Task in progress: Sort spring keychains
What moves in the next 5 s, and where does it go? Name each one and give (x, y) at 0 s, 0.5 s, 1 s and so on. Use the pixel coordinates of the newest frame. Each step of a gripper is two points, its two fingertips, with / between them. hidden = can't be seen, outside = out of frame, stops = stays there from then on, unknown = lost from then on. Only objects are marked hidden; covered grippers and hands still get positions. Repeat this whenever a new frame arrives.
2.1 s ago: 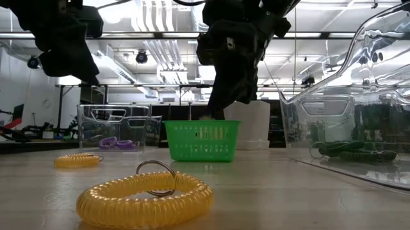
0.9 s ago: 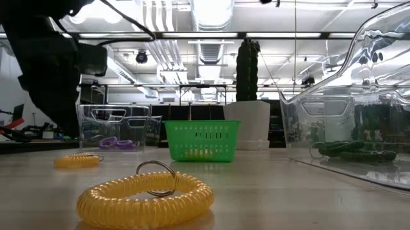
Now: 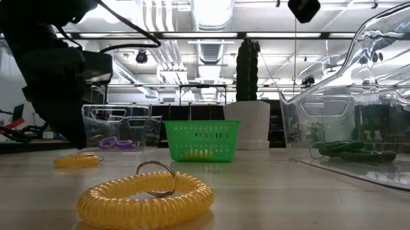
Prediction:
yellow spring keychain: (77, 160) (77, 160) (76, 160) (76, 159) (79, 157) (86, 154) (99, 143) (118, 80) hidden hidden hidden
robot's left gripper: (85, 141)/(87, 137) (74, 157)/(77, 155) (71, 166)/(74, 165) (69, 167)/(70, 166) (75, 158)/(75, 158) (87, 140)/(87, 140) (100, 124)/(100, 124) (120, 69)/(120, 69) outside outside outside

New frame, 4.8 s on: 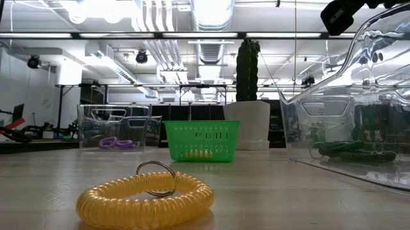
yellow spring keychain: hidden hidden hidden hidden (211, 96) (210, 125) (209, 129) (203, 151) stops
robot's left gripper: outside outside outside (195, 32)/(195, 32) (202, 82)/(202, 82) (204, 108)/(204, 108) (203, 113)/(203, 113) (199, 116)/(204, 114) (208, 75)/(214, 67) (166, 60)/(168, 48) (155, 42)/(160, 17)

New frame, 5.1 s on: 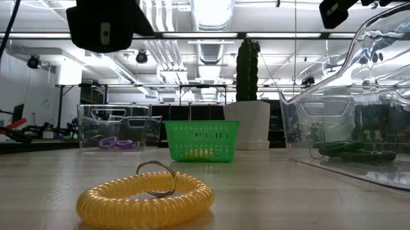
yellow spring keychain: (145, 199) (145, 199) (145, 199) (145, 199) (145, 199) (143, 198) (138, 194) (156, 172) (164, 82) hidden hidden
robot's left gripper: (159, 27)/outside (176, 24)/outside (177, 85)/(195, 61) (151, 123)/(170, 114) (142, 151)/(163, 145) (127, 205)/(145, 213) (116, 219)/(117, 220) (147, 163)/(148, 163) (154, 86)/(155, 86) outside outside

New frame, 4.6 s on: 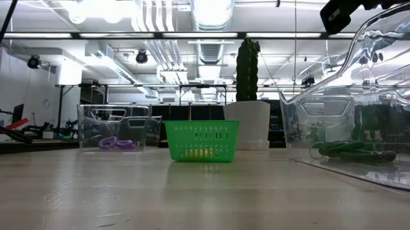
yellow spring keychain: hidden hidden hidden (226, 15) (212, 86) (208, 117) (208, 124) (207, 133) (209, 138) (210, 150) (210, 150)
robot's left gripper: outside outside outside (234, 34)/(235, 34) (203, 104)/(203, 103) (199, 114)/(200, 114) (198, 124)/(199, 123) (199, 126)/(199, 126) (199, 126)/(203, 124) (202, 98)/(211, 90) outside

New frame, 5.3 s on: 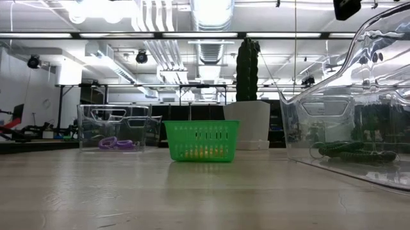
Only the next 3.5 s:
robot's left gripper: outside outside (106, 25)/(98, 12) (105, 54)/(101, 43) (102, 76)/(99, 66) (102, 74)/(96, 67) (99, 72)/(92, 67) (101, 76)/(95, 72)
robot's right gripper: outside outside outside outside outside/(331, 5) outside (345, 40)/(338, 45) (331, 53)/(326, 55)

